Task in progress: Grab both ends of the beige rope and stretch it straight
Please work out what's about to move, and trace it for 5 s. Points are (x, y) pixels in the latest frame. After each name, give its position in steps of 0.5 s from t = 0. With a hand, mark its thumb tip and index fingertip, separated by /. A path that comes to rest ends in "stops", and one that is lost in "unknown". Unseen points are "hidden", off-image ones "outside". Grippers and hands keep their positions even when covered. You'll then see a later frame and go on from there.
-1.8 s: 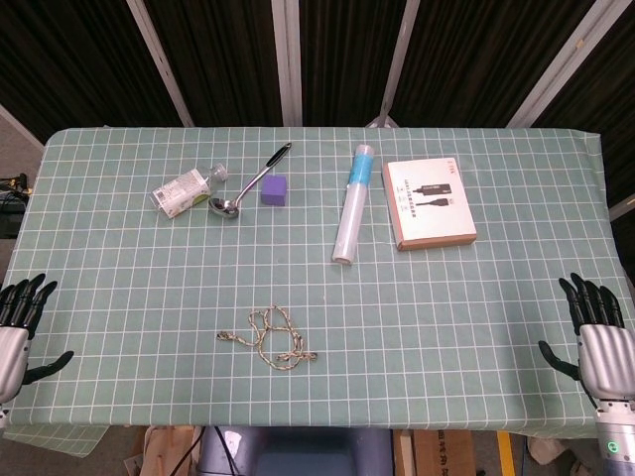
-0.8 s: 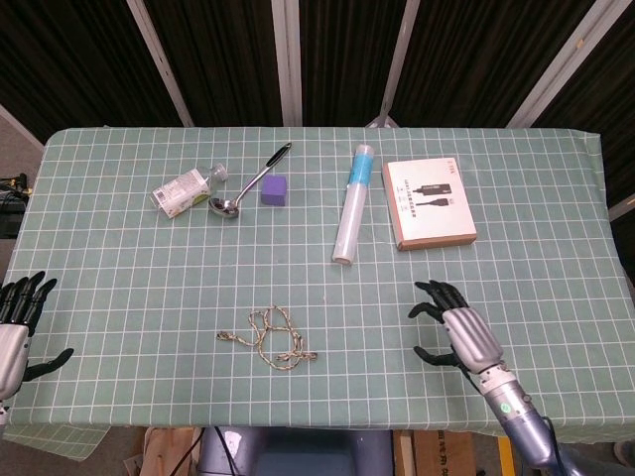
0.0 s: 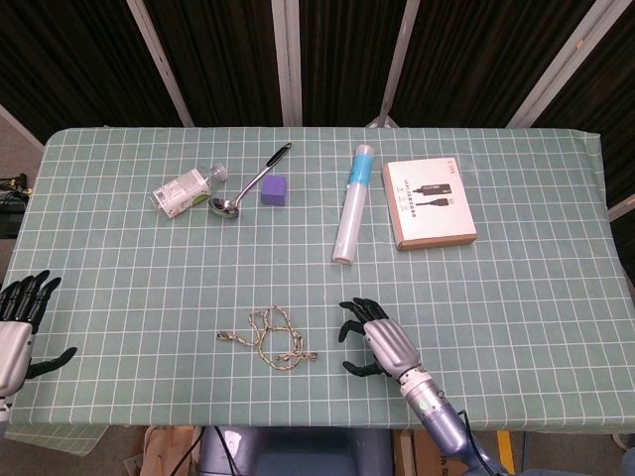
beige rope: (272, 339) (272, 339) (272, 339) (272, 339) (272, 339) (272, 339) (274, 338) (278, 336) (287, 333) (293, 331) (300, 330)
left robot hand: (76, 349)/(61, 279) (77, 347)/(62, 277) (78, 346)/(62, 276) (78, 346)/(62, 275) (78, 346)/(62, 275) (79, 345)/(62, 275) (85, 345)/(71, 274) (100, 343)/(92, 274) (156, 337)/(161, 297) (211, 337)/(216, 320) (236, 340)/(240, 331)
right robot hand: (343, 363)/(340, 340) (326, 363)/(326, 346) (319, 362)/(320, 348) (316, 361)/(317, 349) (315, 358)/(316, 350) (317, 355)/(317, 349) (326, 347)/(326, 342) (345, 329)/(346, 324) (365, 319)/(366, 314) (374, 316)/(375, 312) (380, 314)/(381, 309)

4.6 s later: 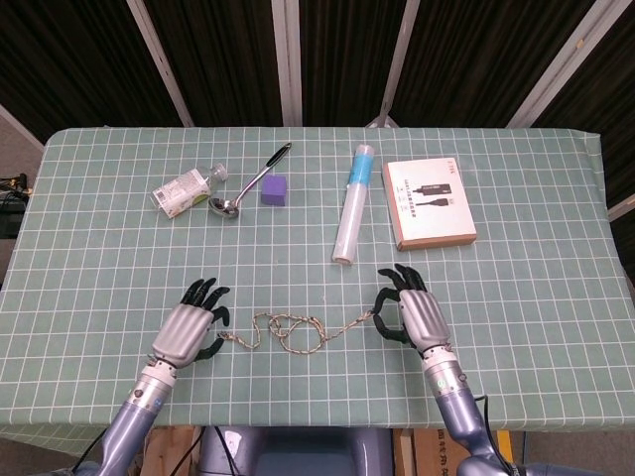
beige rope: (294, 331) (302, 330) (303, 329) (303, 329) (306, 328) (309, 319) (303, 308) (302, 303) (307, 300) (316, 299) (327, 303)
left robot hand: (221, 337)/(226, 324) (240, 340)/(243, 333) (243, 342)/(245, 336) (243, 343)/(244, 337) (239, 339)/(240, 334) (208, 324)/(209, 319) (154, 308)/(154, 303) (132, 306)/(132, 301) (126, 307)/(126, 302) (128, 309)/(128, 304) (138, 313)/(138, 308)
right robot hand: (375, 315)/(376, 311) (381, 313)/(382, 308) (383, 313)/(384, 308) (384, 313)/(385, 309) (390, 310)/(390, 306) (419, 301)/(419, 296) (463, 295)/(464, 290) (492, 291)/(493, 286) (512, 284)/(513, 280) (529, 283)/(530, 279) (539, 287)/(541, 283)

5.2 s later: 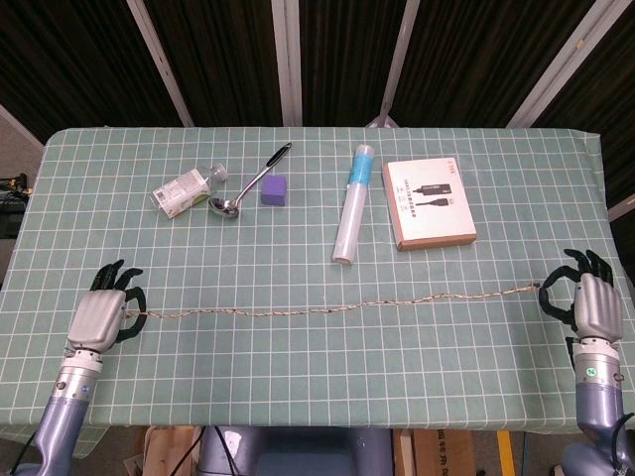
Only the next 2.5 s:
beige rope: (331, 305) (337, 309) (346, 314) (355, 315) stops
left robot hand: (143, 314)/(143, 310) (151, 315)/(152, 311) (154, 319)/(156, 307) (136, 330)/(136, 298) (96, 348)/(86, 291) (72, 359)/(56, 288)
right robot hand: (542, 290)/(544, 286) (543, 299)/(544, 295) (548, 309)/(557, 300) (551, 323)/(571, 297) (548, 339)/(564, 289) (546, 349)/(561, 284)

